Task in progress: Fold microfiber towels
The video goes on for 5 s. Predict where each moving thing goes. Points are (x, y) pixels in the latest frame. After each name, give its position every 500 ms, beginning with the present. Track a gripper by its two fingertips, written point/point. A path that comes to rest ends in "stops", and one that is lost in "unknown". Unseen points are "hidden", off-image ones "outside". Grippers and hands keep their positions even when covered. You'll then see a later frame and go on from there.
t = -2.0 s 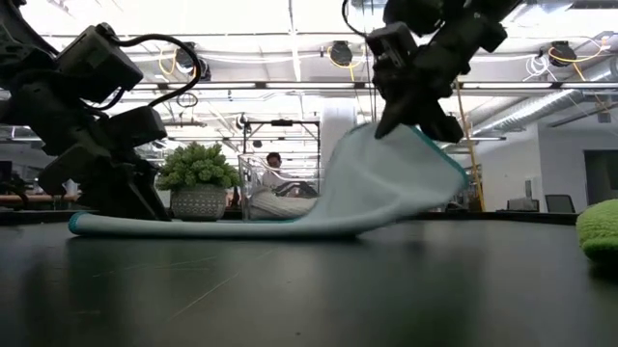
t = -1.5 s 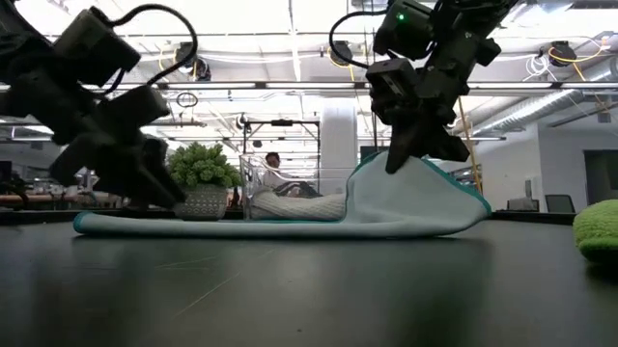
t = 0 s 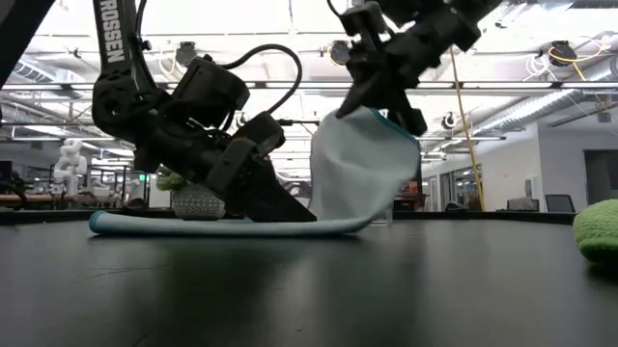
light blue microfiber towel: (295, 191) (270, 193) (257, 195) (238, 199) (237, 199) (249, 198) (275, 193) (270, 205) (264, 218) (261, 226) (261, 226)
left gripper: (313, 222)/(318, 219) (316, 228)/(321, 223) (302, 229)/(307, 223) (275, 227)/(282, 221) (216, 225)/(224, 220) (196, 217)/(204, 214) (191, 216)/(199, 213) (198, 206)/(206, 202) (205, 196)/(213, 192) (222, 175)/(229, 170) (274, 162)/(281, 156)
right gripper: (336, 118)/(341, 113) (315, 110)/(320, 105) (293, 120)/(298, 115) (276, 126)/(281, 121) (277, 130)/(282, 125) (284, 133)/(289, 127) (350, 137)/(351, 130) (374, 145)/(374, 139) (398, 153)/(396, 147) (422, 177)/(416, 172) (439, 210)/(429, 206)

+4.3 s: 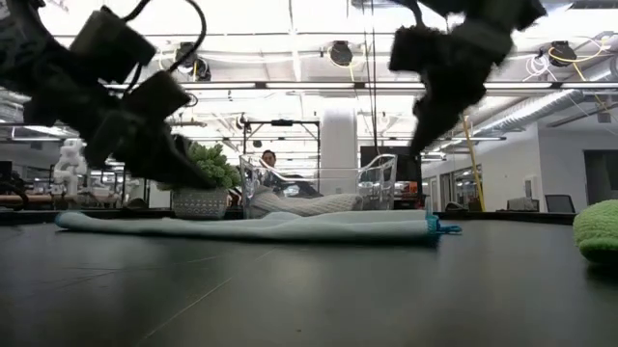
light blue microfiber towel: (261, 226) (261, 226) (261, 226) (261, 226) (274, 217) (304, 188) (313, 161) (298, 160) (295, 160) (294, 154) (303, 154)
left gripper: (210, 190)/(217, 185) (241, 152)/(247, 147) (324, 178)/(333, 170) (383, 214)/(391, 199) (385, 215)/(391, 200) (363, 125)/(372, 118) (348, 57)/(357, 47) (338, 54)/(346, 45) (335, 54)/(342, 44) (326, 41)/(334, 32) (325, 42)/(334, 33)
right gripper: (412, 158)/(409, 152) (436, 205)/(426, 201) (442, 217)/(434, 214) (441, 216)/(434, 211) (434, 201)/(426, 194) (441, 175)/(430, 168) (454, 148)/(436, 140) (449, 156)/(426, 146) (430, 170)/(419, 157) (416, 172)/(415, 165) (458, 140)/(455, 132)

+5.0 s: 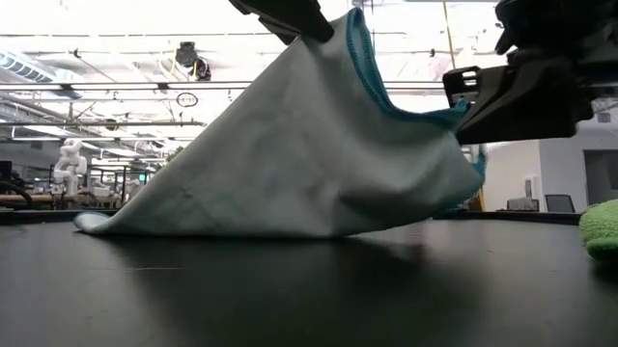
light blue microfiber towel: (303, 154) (310, 190) (316, 215) (319, 223) (319, 228) stops
left gripper: (325, 42)/(334, 33) (306, 60)/(314, 52) (286, 107)/(300, 104) (259, 188)/(281, 190) (237, 229)/(258, 227) (239, 229)/(263, 227) stops
right gripper: (458, 140)/(455, 132) (462, 151)/(458, 142) (477, 160)/(472, 151) (460, 160)/(454, 152) (394, 172)/(390, 165) (372, 207)/(368, 202) (360, 214)/(356, 209) (375, 220)/(370, 214) (377, 223)/(371, 217) (387, 223)/(380, 214) (394, 222)/(387, 212)

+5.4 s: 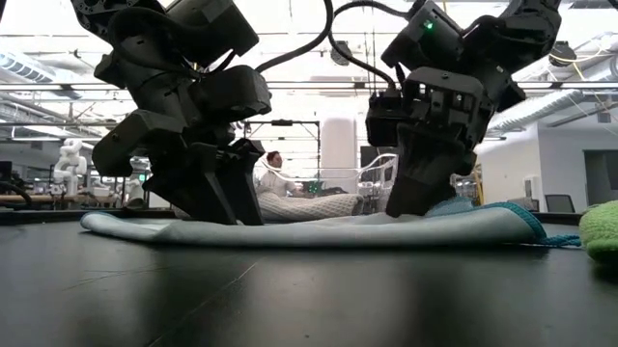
light blue microfiber towel: (319, 228) (334, 209) (342, 190) (339, 182) (319, 203) (268, 225) (241, 224) (229, 223) (201, 222) (177, 222) (177, 222)
left gripper: (238, 230)/(264, 228) (229, 230)/(255, 228) (214, 226)/(238, 223) (199, 220)/(220, 217) (195, 221)/(216, 217) (192, 201)/(211, 196) (170, 200)/(183, 195) (137, 217)/(150, 214) (138, 194)/(153, 190) (152, 158)/(164, 153) (147, 147)/(155, 143)
right gripper: (392, 218)/(385, 212) (365, 171)/(358, 165) (356, 136)/(349, 128) (378, 128)/(370, 120) (396, 167)/(388, 158) (377, 216)/(367, 206) (362, 228)/(352, 221) (375, 235)/(364, 231) (383, 226)/(367, 224) (385, 227)/(360, 216) (394, 232)/(346, 197)

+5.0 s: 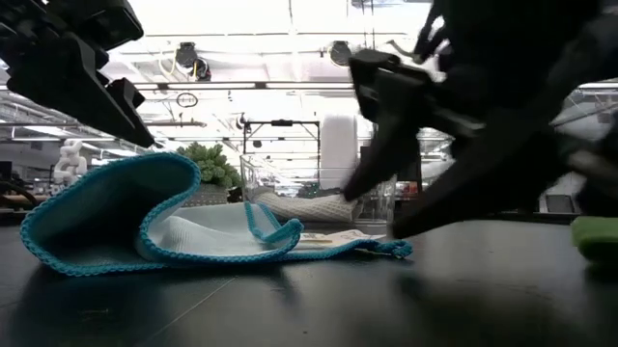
light blue microfiber towel: (177, 222) (177, 223) (177, 223) (177, 223) (176, 222) (174, 222) (168, 222) (161, 222) (156, 222) (136, 225) (105, 229)
green microfiber towel: (603, 238) (588, 253) (585, 253) (584, 252) (582, 246) (578, 236) stops
left gripper: (147, 147)/(155, 143) (138, 147)/(146, 141) (120, 143)/(140, 145) (110, 141)/(138, 148) (105, 147)/(134, 153) (98, 157)/(128, 160) (72, 161)/(110, 162) (42, 164)/(89, 164) (21, 167)/(74, 166) (14, 166)/(69, 166) (4, 160)/(60, 163)
right gripper: (394, 232)/(346, 197) (317, 237)/(278, 193) (303, 237)/(268, 198) (303, 241)/(266, 206) (292, 242)/(263, 214) (274, 240)/(258, 225) (278, 239)/(261, 218) (288, 237)/(266, 206) (289, 236)/(260, 196) (233, 241)/(192, 187) (157, 237)/(121, 193)

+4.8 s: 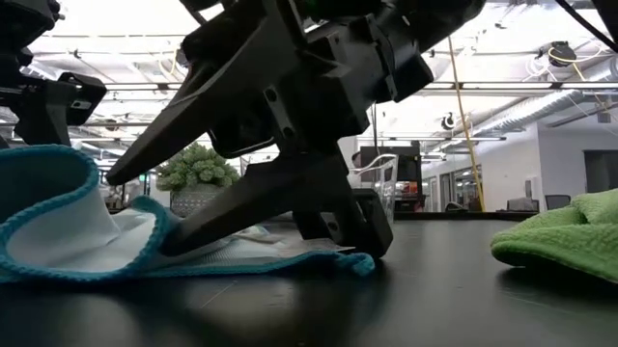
light blue microfiber towel: (106, 229) (106, 227) (123, 223) (181, 232) (241, 243) (263, 239) (266, 237) (266, 237) (262, 241) (258, 246) (254, 252)
left gripper: (8, 162)/(66, 164) (0, 167)/(53, 168) (0, 198)/(47, 195) (0, 202)/(51, 198) (0, 196)/(57, 196) (6, 178)/(65, 176) (35, 160)/(91, 164) (79, 178)/(138, 174) (85, 207)/(149, 193) (81, 237)/(149, 211) (76, 267)/(150, 230)
right gripper: (162, 250)/(108, 180) (167, 232)/(150, 216) (249, 258)/(238, 247) (346, 206)/(340, 198) (416, 247)/(407, 239) (423, 204)/(414, 196) (431, 199)/(402, 184) (422, 202)/(392, 185) (407, 211)/(379, 192) (392, 221)/(365, 201) (378, 231)/(351, 210)

